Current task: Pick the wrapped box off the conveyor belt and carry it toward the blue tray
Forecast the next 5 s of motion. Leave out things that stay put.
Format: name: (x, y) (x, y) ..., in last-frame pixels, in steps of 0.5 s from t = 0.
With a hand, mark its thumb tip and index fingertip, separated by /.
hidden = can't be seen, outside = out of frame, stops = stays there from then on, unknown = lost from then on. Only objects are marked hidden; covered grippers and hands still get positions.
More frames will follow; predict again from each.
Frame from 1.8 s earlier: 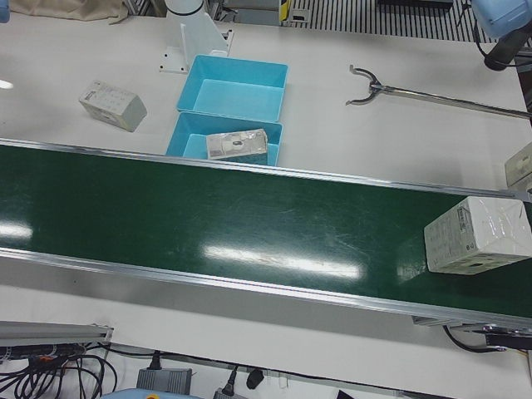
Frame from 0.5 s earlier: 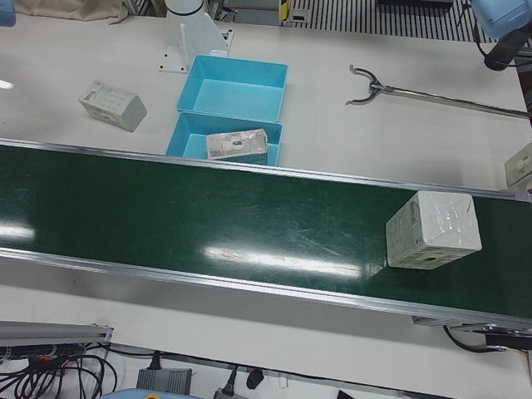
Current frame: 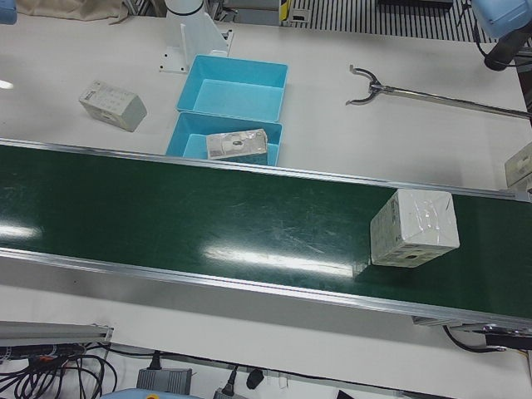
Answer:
plastic-wrapped white box: (414, 228) (396, 226) (379, 224) (362, 222) (345, 220) (327, 218) (310, 216) (291, 214) (272, 212) (254, 209) (237, 208)

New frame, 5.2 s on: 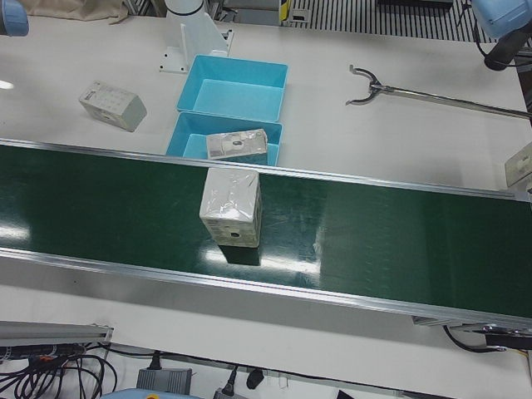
plastic-wrapped white box: (231, 207) (214, 205) (198, 203) (182, 201) (167, 199) (151, 197) (135, 196) (119, 194) (104, 192) (88, 190) (71, 188)

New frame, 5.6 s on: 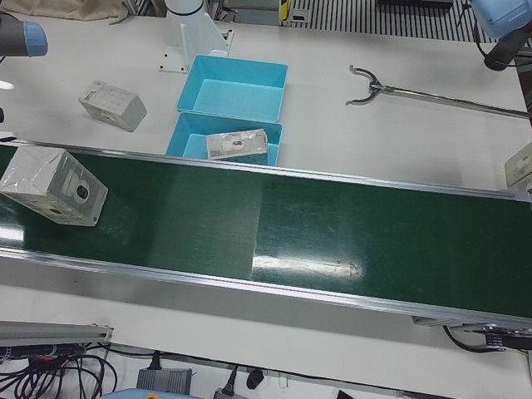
plastic-wrapped white box: (53, 185) (39, 184) (26, 182) (15, 181) (30, 161) (81, 116) (132, 72) (150, 76) (168, 79) (187, 90) (204, 125)
plastic-wrapped white box: hidden hidden hidden hidden hidden hidden (528, 252) (521, 248) (514, 244) (504, 240) (490, 238)
five-fingered robot hand: (17, 137)/(0, 199) (23, 139)/(0, 202) (26, 140)/(2, 204) (22, 140)/(6, 204) (37, 120)/(28, 184) (77, 72)/(72, 136) (116, 26)/(115, 90) (137, 30)/(139, 90) (158, 34)/(162, 90) (174, 35)/(178, 93) (175, 27)/(172, 104)

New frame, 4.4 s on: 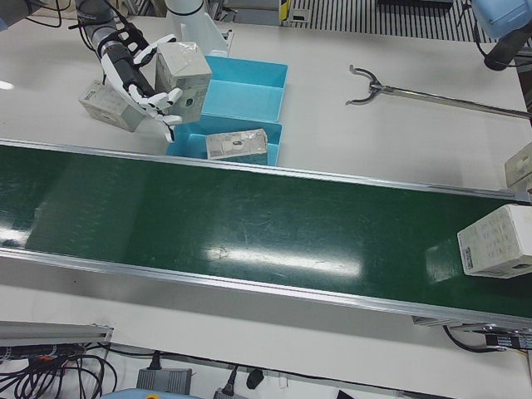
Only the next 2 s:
plastic-wrapped white box: (182, 81) (201, 118) (197, 129) (187, 135) (177, 140)
plastic-wrapped white box: (508, 241) (494, 238) (477, 236) (460, 234) (443, 232)
five-fingered robot hand: (174, 37)/(180, 91) (175, 28)/(173, 102) outside outside outside

